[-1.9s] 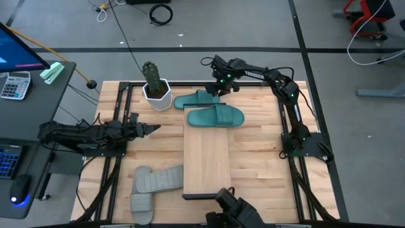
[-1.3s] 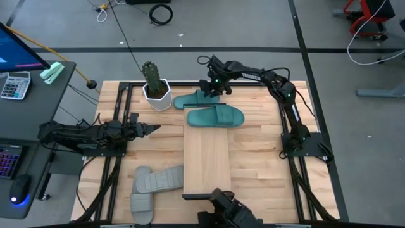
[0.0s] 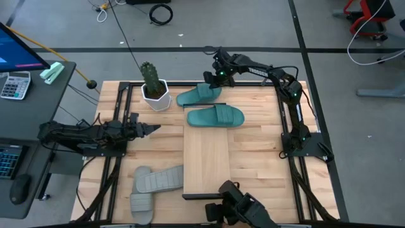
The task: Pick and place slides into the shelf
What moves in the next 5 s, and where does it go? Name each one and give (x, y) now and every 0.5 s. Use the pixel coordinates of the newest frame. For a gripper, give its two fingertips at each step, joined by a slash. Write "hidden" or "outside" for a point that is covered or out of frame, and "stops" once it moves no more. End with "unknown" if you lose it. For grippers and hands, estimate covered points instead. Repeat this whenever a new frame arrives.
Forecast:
teal slide sandal: (199, 95) (210, 84) (221, 73) (227, 71) (234, 83) (242, 103) (235, 121) (220, 137) (208, 141) (206, 152) (218, 142)
robot's left gripper: (161, 126)/(161, 126) (161, 126)/(161, 126) (161, 126)/(161, 126) (161, 126)/(161, 126) (160, 124)/(160, 124) (157, 116)/(156, 118) (171, 128)/(171, 131) (174, 130)/(174, 132) (173, 133)/(173, 135) stops
robot's right gripper: (210, 87)/(210, 87) (221, 77)/(221, 77) (229, 64)/(229, 64) (233, 58)/(233, 58) (243, 75)/(243, 75) (255, 97)/(255, 97) (252, 116)/(252, 116) (228, 134)/(228, 134) (217, 139)/(217, 139) (218, 148)/(218, 148) (234, 140)/(234, 140)

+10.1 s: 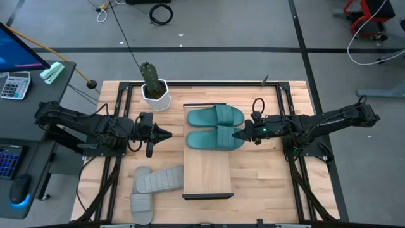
robot's left gripper: (173, 134)/(173, 135) (173, 134)/(173, 136) (173, 134)/(173, 136) (173, 134)/(173, 136) (173, 134)/(173, 136) (173, 134)/(173, 136) (173, 134)/(173, 136) (173, 135)/(174, 137) (176, 142)/(176, 143) stops
robot's right gripper: (232, 135)/(232, 135) (233, 135)/(233, 135) (233, 133)/(233, 133) (233, 132)/(233, 132) (233, 130)/(234, 131) (233, 128)/(235, 130) (236, 128)/(238, 130) (237, 134)/(239, 134) (224, 150)/(225, 149) (226, 156)/(226, 156) (224, 154)/(224, 154)

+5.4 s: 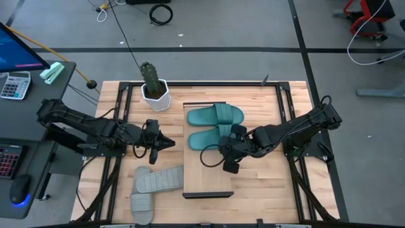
robot's left gripper: (176, 143)/(176, 144) (176, 143)/(176, 144) (176, 143)/(176, 144) (171, 153)/(171, 155) (160, 168)/(160, 169) (161, 182)/(161, 185) (156, 188)/(156, 192) (160, 182)/(161, 187) (170, 189)/(170, 192) (167, 195)/(167, 195) (168, 189)/(168, 189)
robot's right gripper: (223, 149)/(223, 149) (222, 145)/(222, 145) (220, 149)/(221, 148) (227, 145)/(228, 143) (251, 150)/(252, 148) (254, 155)/(255, 153) (253, 153)/(254, 152) (253, 152)/(254, 151) (257, 172)/(258, 171) stops

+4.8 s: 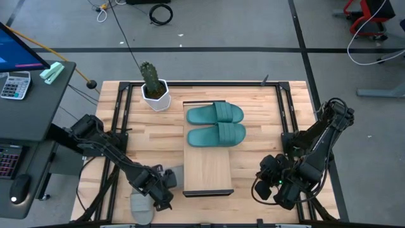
gray slide sandal: (165, 179) (165, 177) (162, 167) (159, 162) (156, 159) (153, 156) (152, 155) (152, 156) (152, 156) (148, 153) (158, 151)
gray slide sandal: (142, 195) (142, 195) (145, 193) (147, 190) (149, 188) (151, 187) stops
robot's left gripper: (167, 191)/(167, 191) (169, 186)/(169, 186) (163, 172)/(163, 173) (159, 166)/(160, 168) (156, 160)/(159, 168) (149, 151)/(153, 160) (148, 153)/(153, 162) (148, 151)/(153, 160) (146, 155)/(150, 161) (143, 151)/(145, 155) (151, 147)/(154, 149)

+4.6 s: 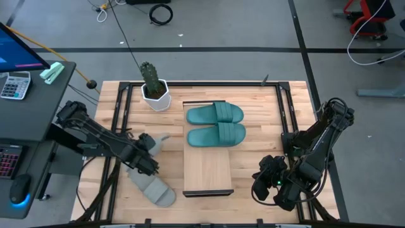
gray slide sandal: (147, 152) (160, 150) (177, 157) (185, 141) (199, 132) (215, 125) (226, 126) (227, 137) (226, 146) (229, 147) (235, 145)
robot's left gripper: (141, 150)/(144, 153) (155, 149)/(158, 152) (170, 163)/(172, 165) (179, 147)/(182, 148) (180, 126)/(182, 127) (208, 129)/(211, 129) (225, 134)/(228, 134) (224, 142)/(228, 143) (225, 158)/(227, 159) (227, 153)/(229, 154) (228, 148)/(230, 153)
robot's right gripper: (253, 176)/(254, 175) (252, 175)/(253, 173) (249, 173)/(250, 173) (248, 164)/(248, 163) (254, 139)/(254, 139) (274, 136)/(274, 136) (289, 130)/(289, 130) (285, 132)/(285, 132) (282, 135)/(282, 134) stops

